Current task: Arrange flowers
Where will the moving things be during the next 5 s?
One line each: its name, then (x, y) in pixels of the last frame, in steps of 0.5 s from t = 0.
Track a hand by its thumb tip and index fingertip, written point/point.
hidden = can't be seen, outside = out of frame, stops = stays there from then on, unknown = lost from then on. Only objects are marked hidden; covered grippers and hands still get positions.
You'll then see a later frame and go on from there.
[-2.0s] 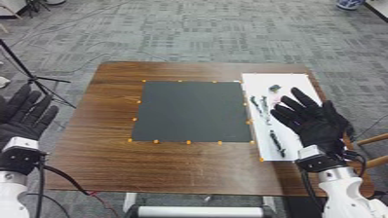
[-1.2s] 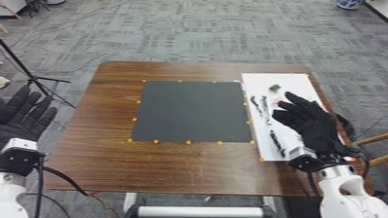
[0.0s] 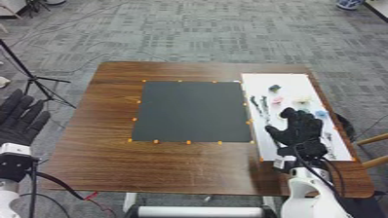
left hand: (0, 103)/(19, 90) (0, 104)/(18, 91) (0, 104)/(18, 91) (0, 104)/(16, 91) (0, 103)/(15, 90) (0, 104)/(7, 90) (0, 115)/(0, 100) (0, 115)/(0, 102) (0, 110)/(9, 98) (0, 106)/(19, 95) (1, 105)/(26, 95)
right hand: (267, 128)/(281, 114) (264, 136)/(284, 116) (265, 144)/(282, 125) (270, 150)/(280, 131) (273, 145)/(278, 127) (269, 145)/(279, 128) (221, 124)/(229, 109) (171, 107)/(175, 85) (164, 116)/(167, 97) (157, 126)/(160, 110) (153, 128)/(159, 110)

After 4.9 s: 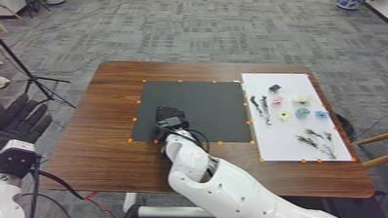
branched green sprig: (319, 143) (319, 143) (319, 143) (319, 143) (319, 143) (319, 143) hidden (319, 143) (319, 143) (319, 143) (314, 135)
left hand: (0, 105)/(25, 95) (3, 105)/(30, 96) (0, 109)/(22, 99) (2, 109)/(27, 100) (4, 110)/(32, 101) (1, 109)/(21, 98) (0, 113)/(10, 101) (0, 117)/(8, 106) (0, 118)/(10, 107) (0, 120)/(13, 110) (0, 124)/(19, 115)
right hand: (155, 128)/(159, 111) (146, 127)/(161, 107) (153, 121)/(162, 105) (149, 127)/(157, 112) (145, 134)/(152, 119) (173, 113)/(186, 95) (246, 108)/(266, 89) (301, 124)/(320, 104) (323, 137)/(335, 117) (321, 145)/(333, 127) (318, 140)/(330, 123)

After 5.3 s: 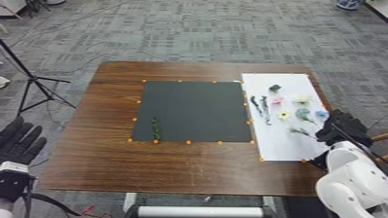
branched green sprig: (312, 130) (248, 121) (202, 121) (186, 125) stops
left hand: (0, 126)/(22, 118) (0, 127)/(24, 118) (1, 122)/(27, 114) (2, 118)/(30, 111) (1, 121)/(27, 113) (0, 125)/(25, 116) (2, 124)/(30, 116) (2, 127)/(25, 118) (0, 131)/(18, 121) (0, 131)/(19, 121) (0, 129)/(24, 120)
right hand: (316, 136)/(328, 121) (251, 124)/(261, 111) (205, 121)/(213, 108) (187, 123)/(197, 109) (187, 122)/(197, 109) (194, 127)/(199, 116) (185, 132)/(189, 121) (208, 120)/(217, 109) (239, 104)/(255, 93) (261, 119)/(280, 104) (262, 119)/(274, 105)

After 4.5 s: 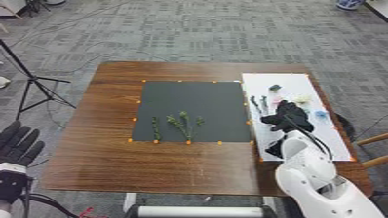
forked dark green stem: (262, 109) (262, 108) (260, 108) (258, 110) (258, 111) (258, 111) (258, 110) (257, 106) (246, 88) (219, 104) (218, 112)
left hand: (0, 131)/(19, 121) (0, 129)/(24, 120) (1, 128)/(28, 120) (1, 129)/(28, 121) (2, 130)/(30, 122) (3, 129)/(31, 121) (4, 129)/(32, 122) (4, 131)/(32, 124) (4, 131)/(32, 124) (0, 123)/(21, 113) (0, 124)/(21, 115)
right hand: (261, 119)/(280, 104) (262, 119)/(274, 105) (263, 118)/(271, 105) (264, 114)/(272, 99) (259, 114)/(270, 98) (256, 120)/(268, 102) (262, 121)/(268, 105) (258, 118)/(265, 104) (245, 106)/(251, 96) (222, 119)/(227, 108) (218, 124)/(226, 113)

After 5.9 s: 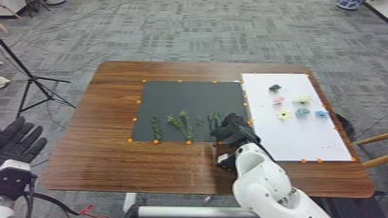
cream flower with dark centre: (284, 115) (284, 115) (284, 115) (284, 115) (284, 115) (284, 115) hidden hidden hidden (229, 104) (196, 112)
left hand: (0, 127)/(23, 118) (0, 128)/(25, 119) (1, 128)/(28, 120) (1, 129)/(29, 121) (0, 131)/(28, 123) (0, 130)/(28, 121) (1, 130)/(28, 121) (1, 131)/(28, 123) (4, 132)/(31, 124) (2, 128)/(30, 121) (11, 122)/(38, 114)
right hand: (212, 133)/(224, 121) (214, 136)/(225, 120) (216, 138)/(226, 119) (218, 140)/(227, 118) (221, 134)/(232, 110) (244, 118)/(256, 94) (270, 115)/(277, 96) (278, 122)/(283, 106) (277, 120)/(283, 106) (230, 107)/(233, 94) (196, 115)/(197, 101)

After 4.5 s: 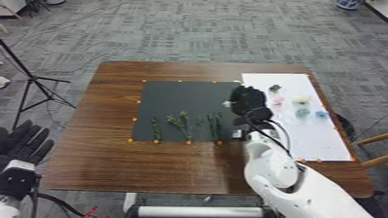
cream flower with dark centre: (229, 104) (196, 112) (163, 121) (138, 126) (142, 122) hidden hidden (149, 128) stops
left hand: (2, 128)/(30, 121) (11, 122)/(38, 114) (20, 115)/(46, 108) (28, 110)/(53, 103) (29, 108)/(54, 101) (26, 108)/(50, 102) (16, 115)/(42, 107) (6, 121)/(33, 113) (4, 122)/(32, 114) (4, 124)/(32, 116) (4, 126)/(32, 118)
right hand: (230, 107)/(233, 94) (196, 115)/(197, 101) (162, 122)/(161, 108) (136, 128)/(133, 113) (141, 126)/(137, 112) (149, 125)/(145, 109) (194, 109)/(194, 92) (239, 93)/(244, 75) (286, 104)/(293, 87) (290, 117)/(296, 99) (295, 118)/(301, 102)

